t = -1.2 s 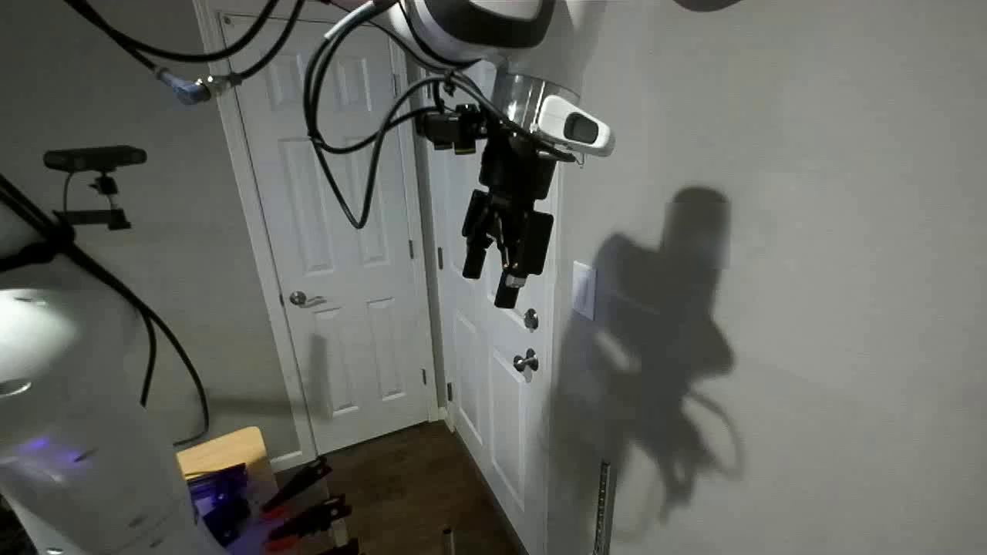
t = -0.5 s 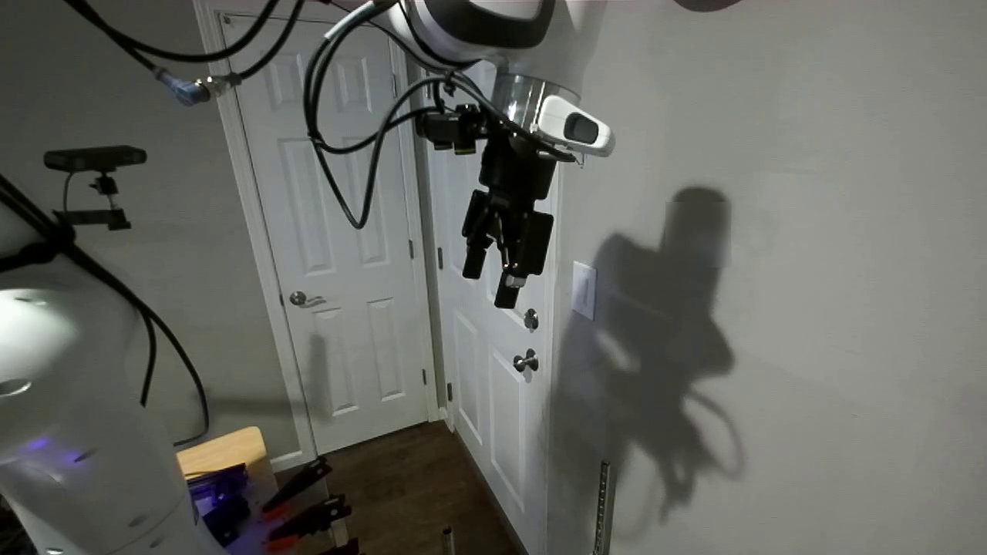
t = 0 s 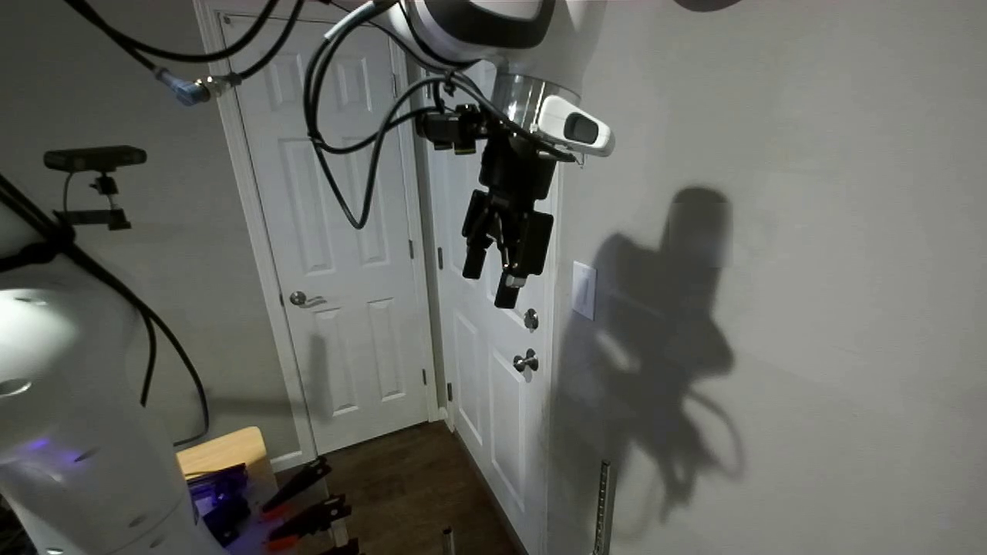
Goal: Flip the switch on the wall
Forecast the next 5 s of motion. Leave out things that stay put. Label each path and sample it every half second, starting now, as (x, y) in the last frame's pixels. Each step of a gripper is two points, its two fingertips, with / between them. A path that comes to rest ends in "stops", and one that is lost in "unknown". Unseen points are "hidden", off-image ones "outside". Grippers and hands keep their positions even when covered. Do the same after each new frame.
gripper: (502, 306)/(473, 280) (508, 306)/(478, 280) (568, 297)/(532, 276) (560, 284)/(529, 266) (529, 282)/(501, 261) (528, 284)/(500, 263) (529, 284)/(501, 263) (535, 291)/(508, 272) (533, 303)/(513, 289) (532, 306)/(525, 301) (549, 302)/(549, 302)

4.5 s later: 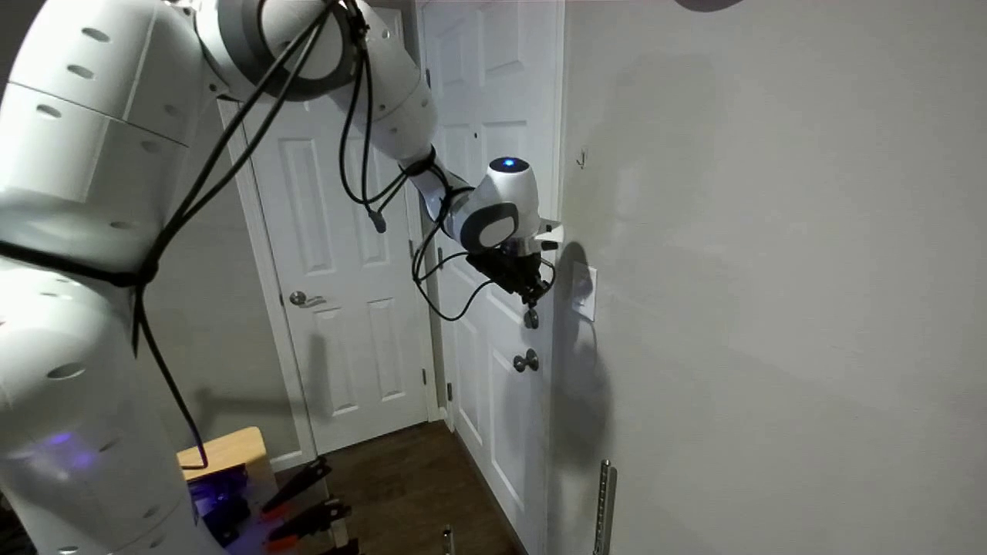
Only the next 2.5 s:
gripper: (532, 306)/(526, 302) (551, 302)/(550, 302) (565, 300)/(565, 300) stops

